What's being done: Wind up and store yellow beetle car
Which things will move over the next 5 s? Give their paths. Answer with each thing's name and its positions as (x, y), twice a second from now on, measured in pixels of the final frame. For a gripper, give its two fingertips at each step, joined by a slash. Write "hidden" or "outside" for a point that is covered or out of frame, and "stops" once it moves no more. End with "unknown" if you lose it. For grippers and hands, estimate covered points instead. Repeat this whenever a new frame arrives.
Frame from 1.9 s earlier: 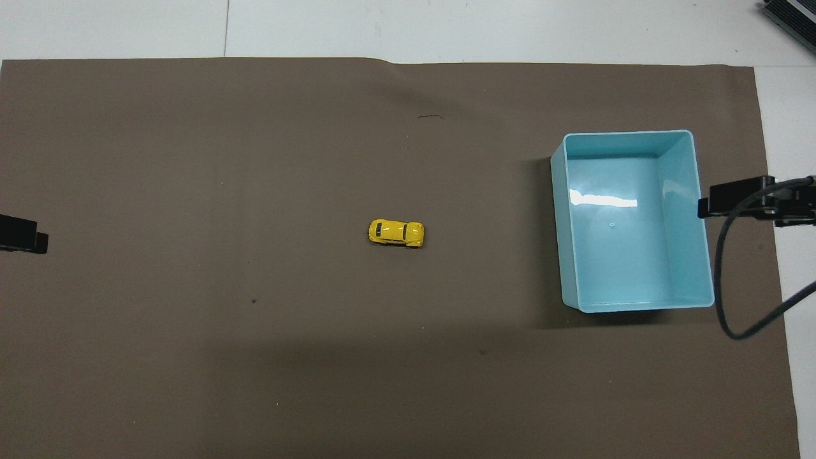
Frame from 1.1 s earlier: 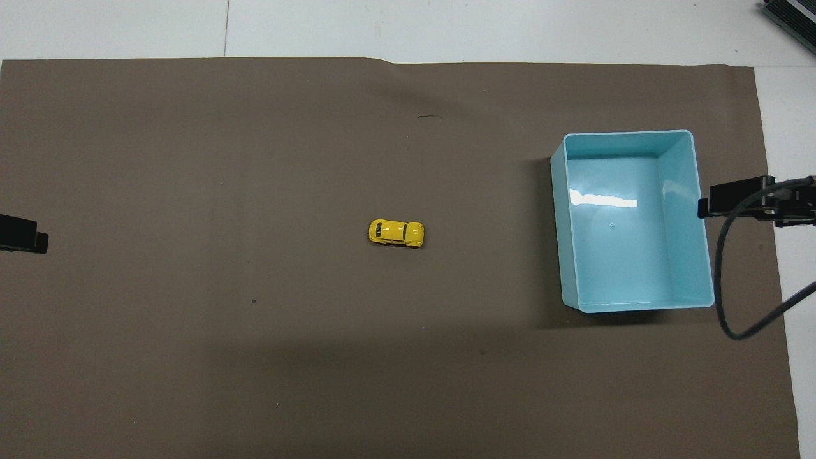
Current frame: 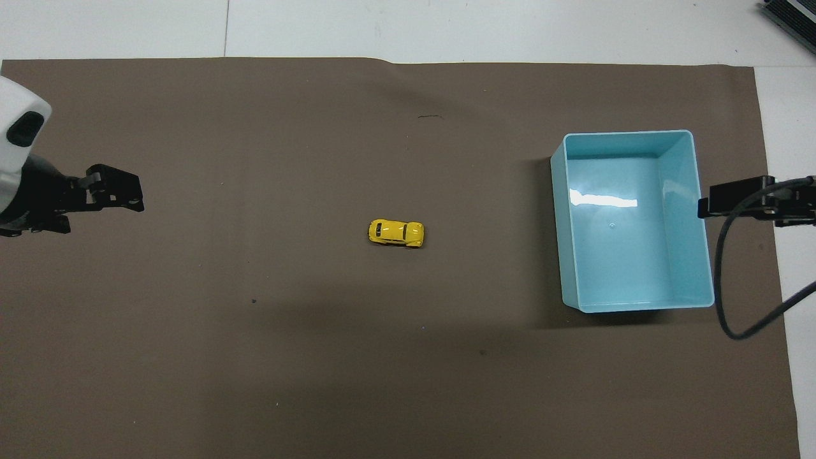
robot's left gripper: (138, 202)/(68, 223) (172, 185)/(120, 229) (183, 167)/(161, 229) (241, 175)/(237, 231) (315, 184)/(318, 233) (362, 201)/(365, 247) (386, 202)/(390, 247) (388, 201)/(392, 245) (387, 205)/(391, 248) (389, 217)/(391, 237) (388, 217)/(390, 237)

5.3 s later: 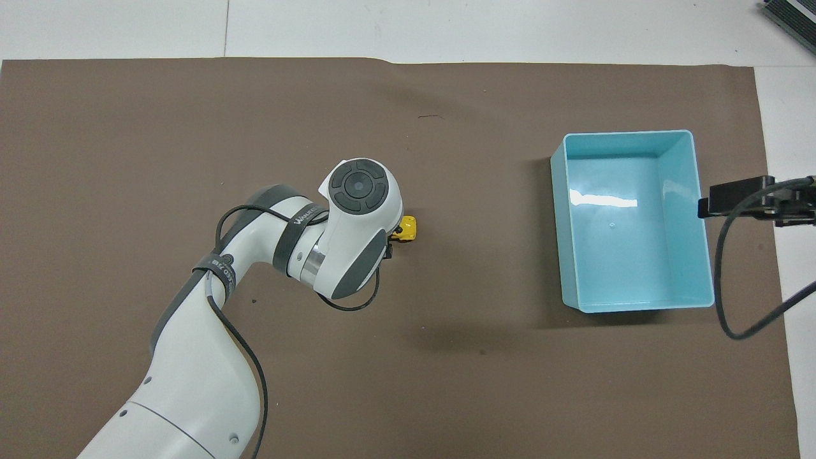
yellow beetle toy car: (389, 228) (359, 225) (333, 223) (301, 220) (284, 219) (281, 218) (421, 211) (521, 199) (530, 204) stops
robot's left gripper: (382, 216)/(384, 237) (352, 213)/(354, 234) (325, 211)/(327, 231) (293, 208)/(294, 228) (262, 206)/(263, 226) (253, 200)/(254, 238) (240, 190)/(242, 234) (237, 180)/(238, 224) (209, 147)/(205, 198) (170, 139)/(143, 193) (154, 168)/(93, 197)
robot's right gripper: (777, 217)/(705, 209) (777, 217)/(705, 209) (777, 217)/(705, 209) (777, 217)/(705, 209) (777, 217)/(705, 209) (777, 217)/(705, 209) (777, 217)/(705, 209) (771, 217)/(698, 210) (760, 209)/(689, 220) (746, 188)/(694, 238) (670, 169)/(646, 229)

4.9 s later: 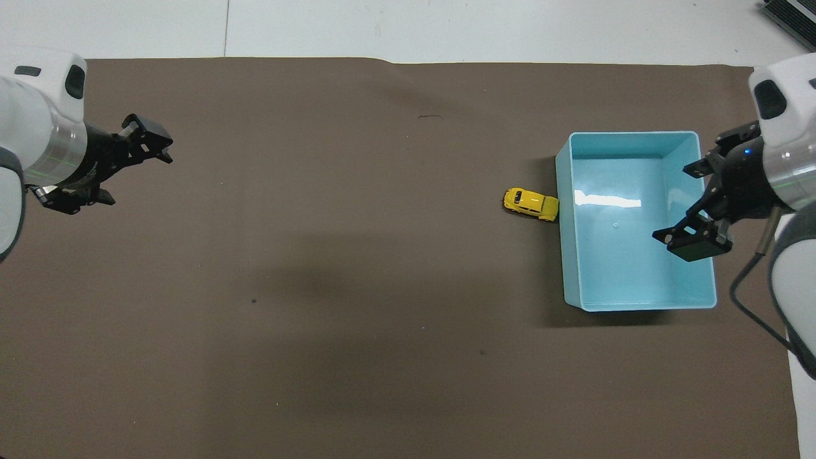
yellow beetle toy car: (530, 204) (530, 204) (530, 204) (530, 204) (530, 204) (530, 204) (530, 204) (525, 202) (512, 183) (520, 170) (595, 171)
robot's left gripper: (162, 158)/(108, 195) (113, 194)/(41, 199) (81, 211)/(1, 215) (85, 210)/(9, 215) (75, 211)/outside (74, 220)/outside stops
robot's right gripper: (688, 174)/(660, 234) (615, 150)/(599, 207) (578, 128)/(571, 183) (555, 138)/(552, 188) (544, 158)/(543, 205) (536, 178)/(536, 221) (535, 186)/(535, 224) (531, 192)/(531, 211) (514, 166)/(512, 186) (526, 156)/(523, 178) (603, 156)/(602, 179)

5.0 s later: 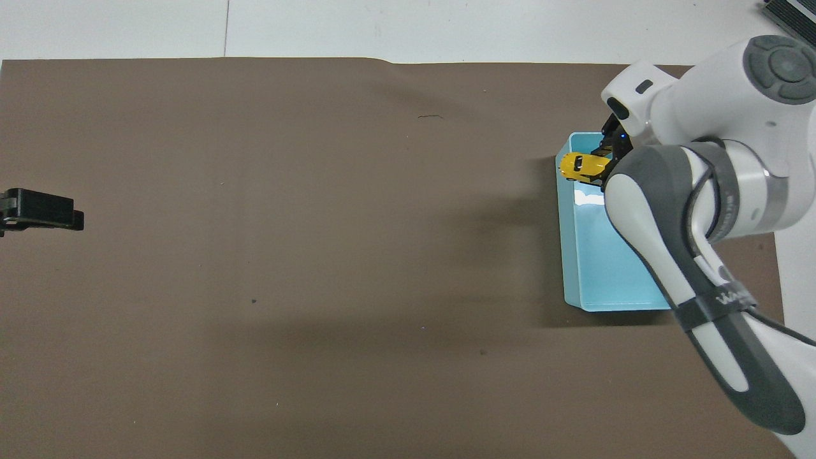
yellow beetle toy car: (592, 170) (641, 191) (633, 209) (624, 225) (620, 230) (618, 235) stops
robot's right gripper: (598, 155)/(597, 178) (649, 178)/(651, 200) (635, 198)/(637, 220) (629, 214)/(631, 235) (624, 219)/(626, 239) (626, 221)/(628, 241) (628, 208)/(633, 253) (638, 185)/(641, 233) (647, 167)/(643, 217) (661, 154)/(652, 207) (701, 146)/(674, 200)

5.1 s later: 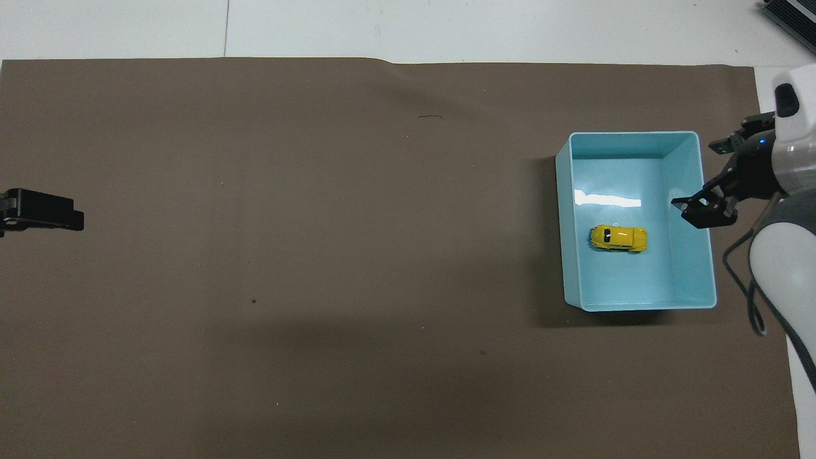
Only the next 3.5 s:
robot's right gripper: (714, 149)/(679, 201) (719, 178)/(659, 210) (769, 196)/(702, 211) (791, 211)/(717, 203) (777, 211)/(703, 204) (768, 210)/(694, 204) (770, 210)/(696, 204) (779, 210)/(705, 203)

